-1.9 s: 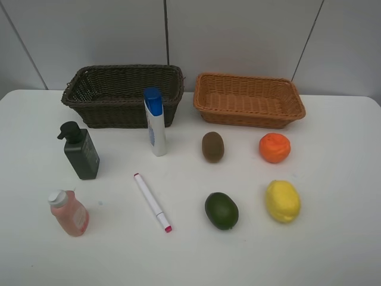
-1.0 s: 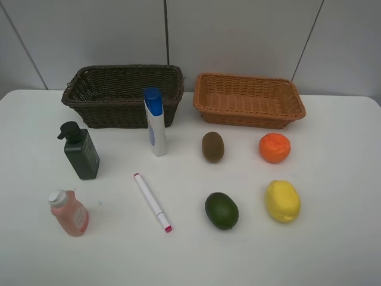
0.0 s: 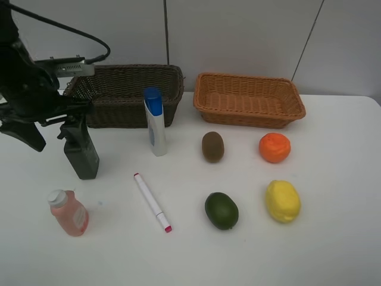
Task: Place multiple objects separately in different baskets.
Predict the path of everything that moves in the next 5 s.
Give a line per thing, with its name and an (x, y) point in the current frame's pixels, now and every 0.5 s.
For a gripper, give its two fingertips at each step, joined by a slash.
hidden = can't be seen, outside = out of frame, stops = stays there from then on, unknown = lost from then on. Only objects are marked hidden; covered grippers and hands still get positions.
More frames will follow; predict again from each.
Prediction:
dark green pump bottle: (80, 151) (80, 151) (80, 151) (81, 81) (90, 75) (99, 85) (105, 88) stops
white bottle with blue cap: (155, 122) (155, 122) (155, 122) (155, 122) (155, 122) (155, 122) (155, 122) (155, 122) (155, 122) (156, 122) (151, 107)
left gripper: (42, 151)/(81, 145) (54, 155)/(83, 149) (65, 159)/(85, 154) (65, 87)/(86, 82) (79, 74)/(95, 73) (82, 70)/(106, 65) (91, 67)/(125, 59) (121, 86)/(159, 78) (138, 109)/(176, 103) (146, 123)/(170, 121) (140, 106)/(160, 106)

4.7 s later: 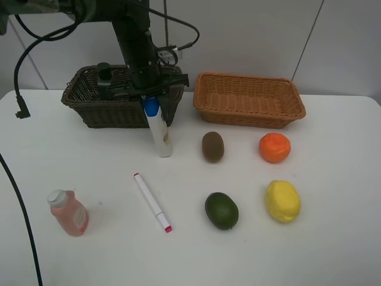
white bottle with blue cap: (158, 124) (145, 94) (135, 75) (136, 79) (138, 83) stops
pink bottle with white cap: (70, 213) (70, 213) (70, 213) (70, 213) (70, 213) (70, 213) (70, 213) (70, 213) (68, 214) (67, 211) (67, 165)
left gripper: (148, 125)/(168, 125) (134, 91)/(154, 91) (122, 67)/(141, 67) (119, 48)/(146, 44) (116, 28)/(150, 22) (70, 83)/(112, 79) (1, 188)/(52, 191) (18, 207)/(67, 210) (35, 213)/(73, 216) (45, 217)/(72, 218) (53, 173)/(74, 174)

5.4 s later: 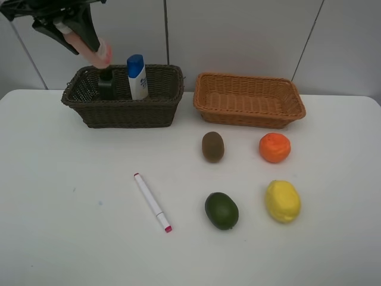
pink bottle with white cap: (86, 45) (113, 30) (117, 62) (128, 82) (132, 92) (132, 92) hidden hidden hidden hidden hidden
white marker with pink ends: (152, 203) (152, 203) (152, 203) (152, 203) (152, 203) (152, 203) (153, 202) (153, 202) (154, 202) (159, 186) (167, 164)
left gripper: (76, 54)/(96, 51) (103, 36)/(119, 35) (100, 46)/(121, 44) (95, 24)/(128, 19) outside (158, 95)/(179, 114) (138, 176)/(143, 190) (141, 189)/(146, 200) (145, 201)/(149, 211) (147, 190)/(152, 201) (149, 168)/(155, 183)

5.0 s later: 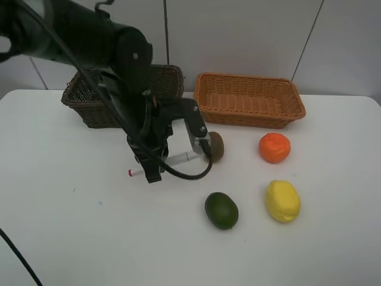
white marker with pink ends: (168, 163) (148, 51) (160, 58) (162, 77) (159, 83) stops
left gripper: (149, 166)/(155, 181) (140, 60)/(156, 67) (154, 56)/(170, 58) outside outside (28, 45)/(53, 38) (0, 74)/(16, 67) outside outside outside outside

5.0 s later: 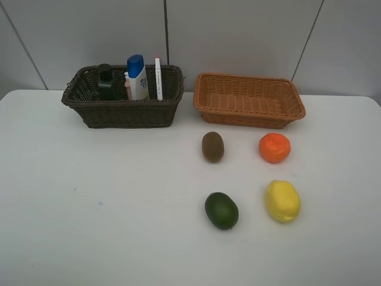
yellow lemon: (283, 201) (283, 201) (283, 201) (283, 201) (283, 201) (283, 201) (281, 179) (278, 122) (277, 94) (277, 95) (273, 99)
right gripper: outside outside outside (322, 177)/(373, 189) (297, 194)/(342, 198) (272, 211)/(310, 207) (264, 192)/(296, 185) (261, 134)/(292, 128) (258, 99)/(287, 96) (246, 100)/(280, 98) (214, 133)/(250, 126)

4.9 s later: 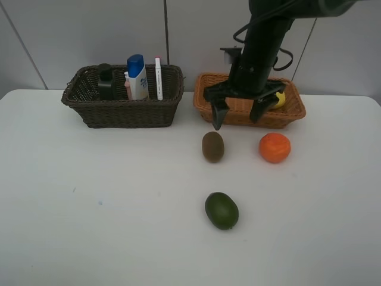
brown kiwi: (213, 147) (213, 147) (213, 147) (217, 140) (228, 119) (238, 98) stops
right gripper: (217, 130)/(254, 122) (199, 151)/(233, 143) (196, 159)/(227, 151) (204, 150)/(227, 144) (217, 125)/(244, 120) (230, 101)/(260, 97) (238, 120)/(274, 118) (233, 174)/(271, 162) (214, 214)/(249, 191) (209, 218)/(243, 194) (207, 230)/(239, 206)

